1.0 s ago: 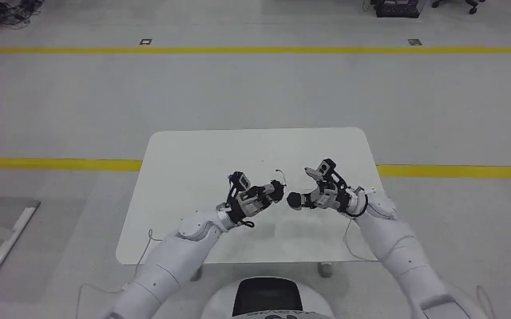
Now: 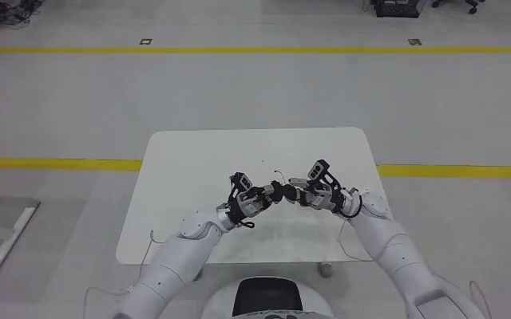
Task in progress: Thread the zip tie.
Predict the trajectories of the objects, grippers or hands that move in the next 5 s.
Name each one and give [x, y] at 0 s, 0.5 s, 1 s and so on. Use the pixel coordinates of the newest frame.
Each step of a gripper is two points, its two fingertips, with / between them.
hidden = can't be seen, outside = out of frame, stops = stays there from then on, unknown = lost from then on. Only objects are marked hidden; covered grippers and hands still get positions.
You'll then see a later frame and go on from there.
robot's right gripper: [290, 178]/[283, 190] [289, 182]/[283, 191] [286, 188]/[286, 189] [287, 187]/[286, 189] [289, 183]/[284, 190] [287, 187]/[286, 187] [287, 185]/[287, 185] [289, 184]/[289, 184] [291, 182]/[291, 182] [294, 179]/[294, 180] [295, 178]/[295, 178]

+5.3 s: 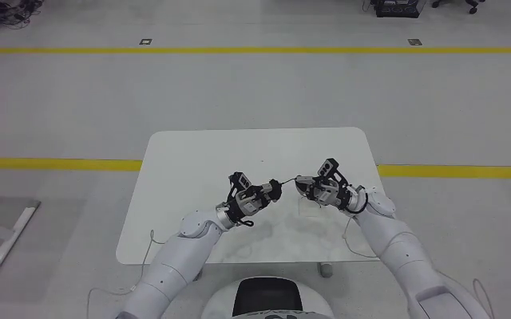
black zip tie: [287, 182] [286, 183] [285, 183] [285, 183] [285, 183] [284, 183] [284, 184] [284, 184] [274, 183] [270, 187] [265, 191]
robot's left gripper: [280, 184]/[280, 184] [279, 184]/[279, 184] [279, 185]/[279, 185] [279, 185]/[279, 184] [279, 185]/[278, 184] [279, 185]/[278, 185] [279, 185]/[278, 184] [278, 184]/[278, 184] [271, 179]/[271, 178] [271, 180]/[271, 180] [261, 183]/[261, 182]
robot's right gripper: [294, 178]/[294, 178] [293, 179]/[293, 179] [292, 180]/[291, 181] [291, 181]/[291, 181] [291, 181]/[291, 181] [290, 182]/[290, 182] [289, 182]/[289, 183] [288, 183]/[288, 184] [292, 180]/[292, 180] [303, 165]/[291, 188] [325, 162]/[302, 187]

